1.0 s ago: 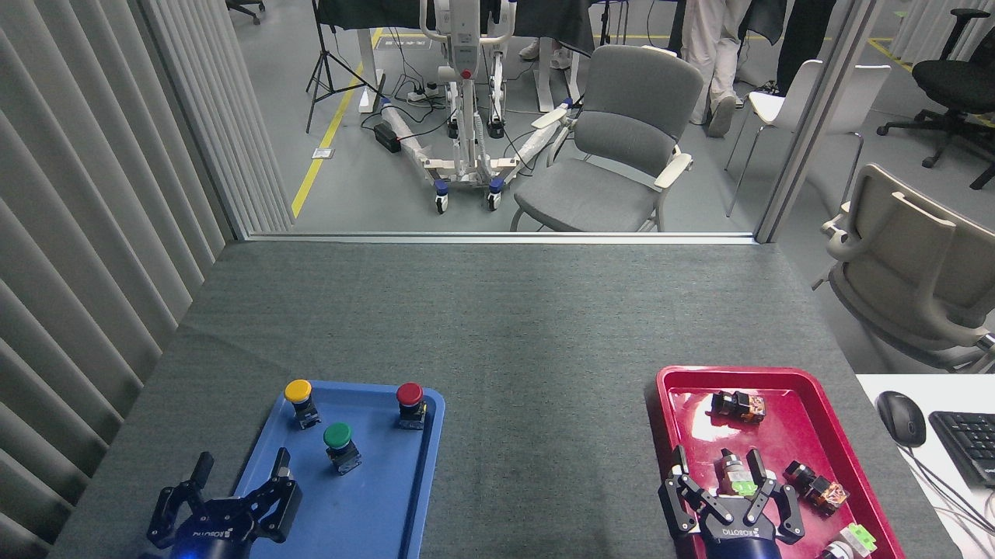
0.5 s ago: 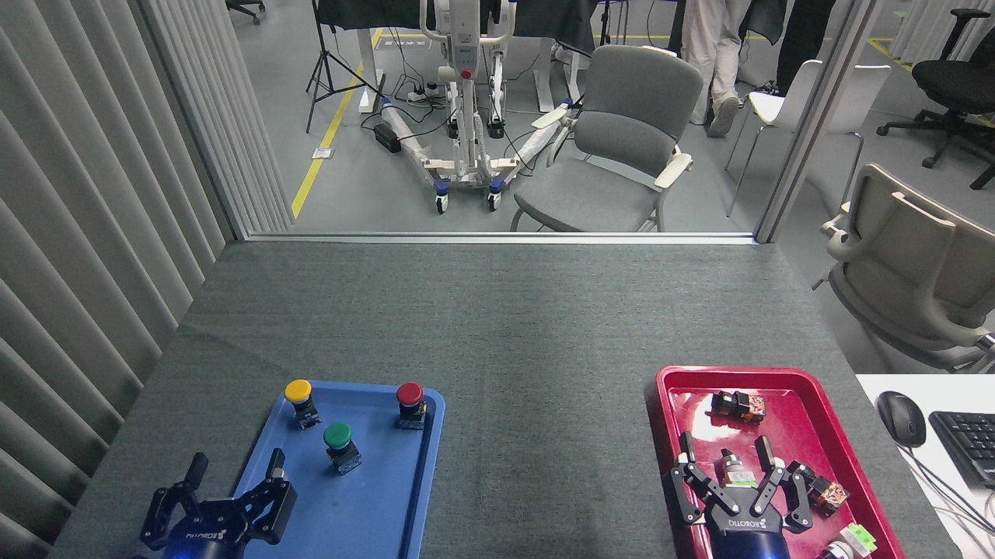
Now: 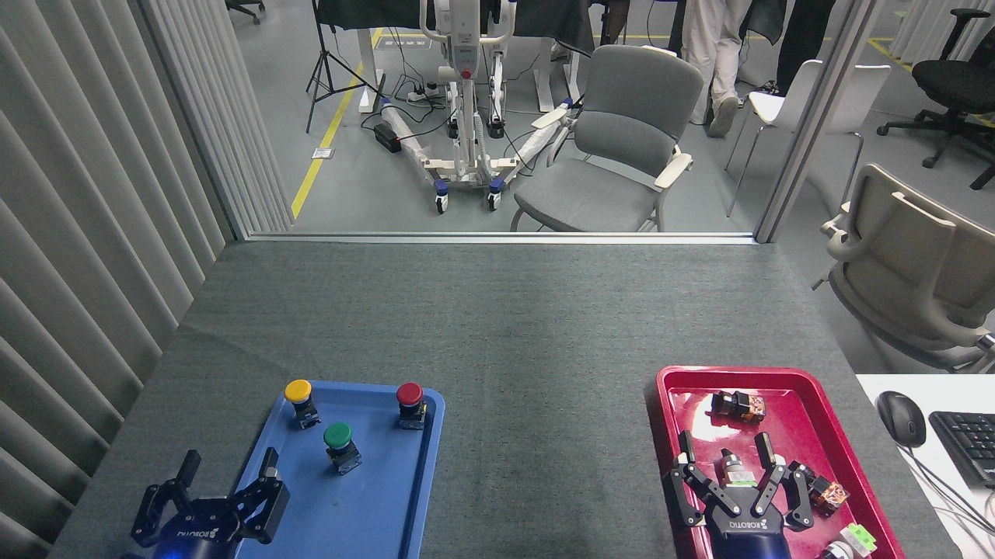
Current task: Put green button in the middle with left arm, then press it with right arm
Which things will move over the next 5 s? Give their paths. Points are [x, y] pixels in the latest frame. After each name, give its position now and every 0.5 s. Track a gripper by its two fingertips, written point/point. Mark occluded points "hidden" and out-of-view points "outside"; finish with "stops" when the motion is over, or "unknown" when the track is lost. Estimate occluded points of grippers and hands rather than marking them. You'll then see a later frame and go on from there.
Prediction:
green push button: [340, 447] [340, 447] [340, 447] [340, 447] [353, 443] [447, 436] [562, 473] [575, 498] stops
robot's left gripper: [195, 447]/[267, 444] [200, 452]/[271, 449] [276, 456]/[337, 456] [316, 442]/[373, 444] [354, 431]/[354, 431] [430, 404]/[430, 404] [572, 455]/[572, 455] [552, 462]/[604, 503] [365, 429]/[428, 442] [261, 436]/[327, 443] [262, 438]/[328, 446]
robot's right gripper: [756, 431]/[685, 431] [742, 454]/[674, 455] [743, 454]/[676, 455] [744, 453]/[676, 455] [740, 452]/[673, 456] [740, 449]/[675, 453] [738, 446]/[677, 449] [728, 444]/[677, 447] [638, 446]/[638, 446] [578, 473]/[578, 473] [582, 478]/[574, 481]

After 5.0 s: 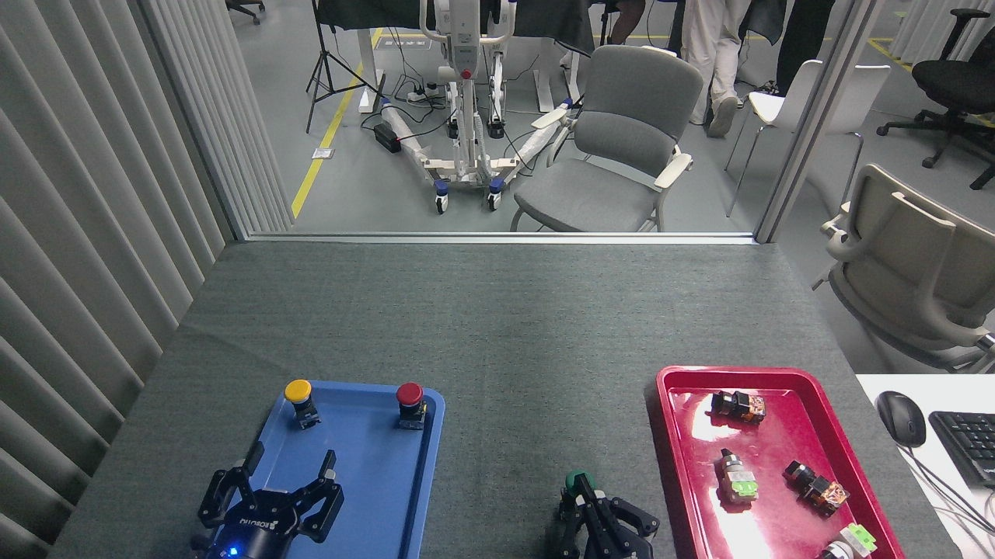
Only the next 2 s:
robot's right gripper: [584, 475]/[573, 479] [667, 447]/[599, 455] [733, 472]/[664, 472] stops

